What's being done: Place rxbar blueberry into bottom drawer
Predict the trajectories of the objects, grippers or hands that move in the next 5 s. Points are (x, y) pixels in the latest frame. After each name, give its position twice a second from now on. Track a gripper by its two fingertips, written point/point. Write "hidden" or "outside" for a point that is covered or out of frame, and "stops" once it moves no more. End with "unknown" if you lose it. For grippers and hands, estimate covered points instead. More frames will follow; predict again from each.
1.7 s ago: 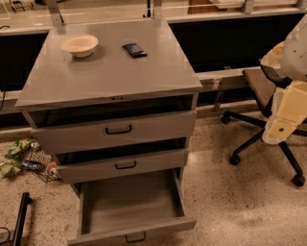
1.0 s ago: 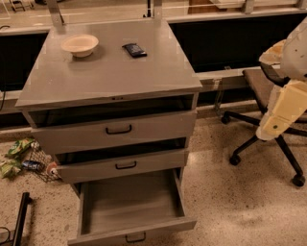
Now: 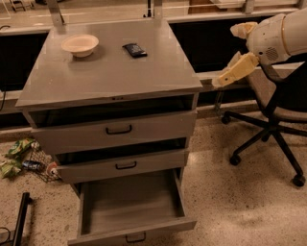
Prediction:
robot gripper with yellow fingers: (214, 85)/(232, 30) (208, 85)/(228, 32) (185, 79)/(210, 32) (163, 72)/(191, 33) (157, 71)/(186, 35) (147, 65)/(176, 33) (137, 60)/(166, 31) (129, 56)/(158, 30) (126, 56)/(155, 32) (125, 57)/(154, 36) (121, 57)/(151, 36)

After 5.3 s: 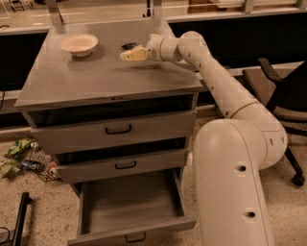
robot gripper with yellow fingers: (121, 56)/(151, 36) (117, 55)/(147, 36) (117, 54)/(146, 37) (119, 54)/(146, 37) (120, 53)/(145, 38) (123, 52)/(139, 42) (121, 56)/(143, 43) (121, 56)/(142, 43) (125, 50)/(135, 43) (129, 48)/(133, 43) (132, 49)/(134, 46)

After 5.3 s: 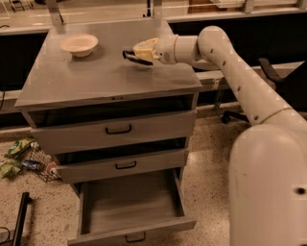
dark blue rxbar snack bar: (138, 58) (135, 65) (131, 71) (130, 75) stops
robot gripper with yellow fingers: (133, 50)/(135, 47) (130, 58)/(132, 56) (126, 64)/(128, 62) (119, 72)/(121, 69) (109, 87)/(111, 85) (113, 84)/(115, 81) (119, 70)/(121, 67) (125, 74)/(135, 54) (129, 76)/(141, 48) stops

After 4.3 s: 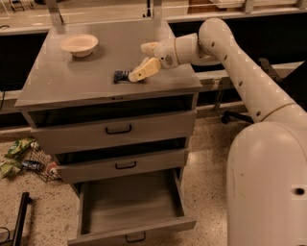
robot gripper with yellow fingers: (130, 78)/(141, 47) (130, 76)/(141, 46) (129, 78)/(140, 50) (127, 82)/(138, 54) (127, 86)/(136, 58) (129, 86)/(137, 59) (131, 89)/(139, 58) (130, 90)/(139, 57) (130, 85)/(139, 54) (129, 83)/(138, 53) (127, 86)/(136, 58)

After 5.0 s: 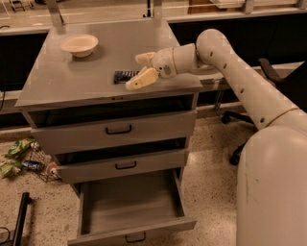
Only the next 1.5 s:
robot gripper with yellow fingers: (127, 86)/(136, 58) (126, 68)/(132, 49) (124, 50)/(128, 40) (124, 37)/(126, 34)

